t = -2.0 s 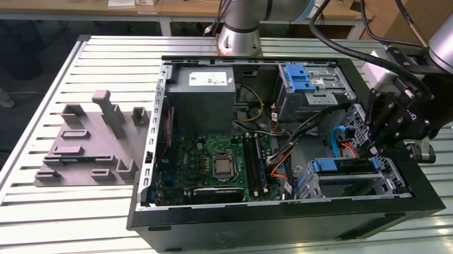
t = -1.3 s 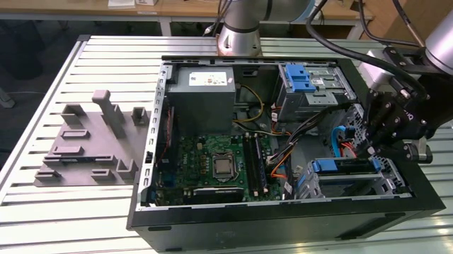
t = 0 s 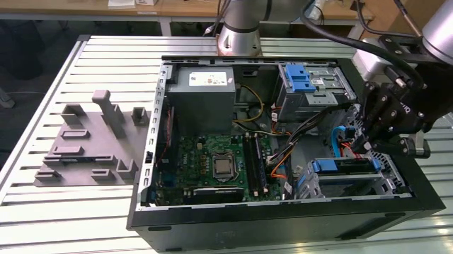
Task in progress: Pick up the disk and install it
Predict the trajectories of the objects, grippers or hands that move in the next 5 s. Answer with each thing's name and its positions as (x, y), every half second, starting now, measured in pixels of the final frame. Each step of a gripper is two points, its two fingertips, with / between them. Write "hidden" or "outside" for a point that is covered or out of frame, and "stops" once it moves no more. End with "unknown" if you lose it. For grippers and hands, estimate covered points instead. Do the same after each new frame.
gripper: (359, 150)/(359, 150) (354, 149)/(354, 149) (357, 144)/(357, 144) (359, 139)/(360, 139) (357, 134)/(357, 134) (354, 127)/(354, 128) (353, 127)/(353, 127) (354, 129)/(355, 130) (352, 126)/(354, 130) (350, 125)/(353, 132) (348, 128)/(351, 135)

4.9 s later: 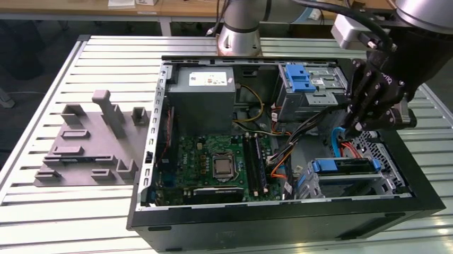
gripper: (348, 128)/(351, 135) (347, 131)/(351, 138) (348, 133)/(350, 136) (346, 130)/(347, 133) (346, 134)/(347, 137) (347, 139)/(349, 142) (348, 141)/(349, 144) (349, 148)/(350, 152) (349, 152)/(351, 155) stops

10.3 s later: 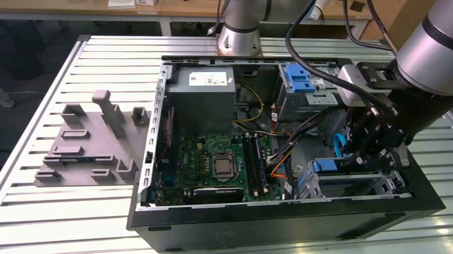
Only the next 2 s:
gripper: (348, 152)/(353, 163) (348, 149)/(354, 164) (349, 147)/(356, 162) (352, 144)/(358, 159) (354, 147)/(357, 155)

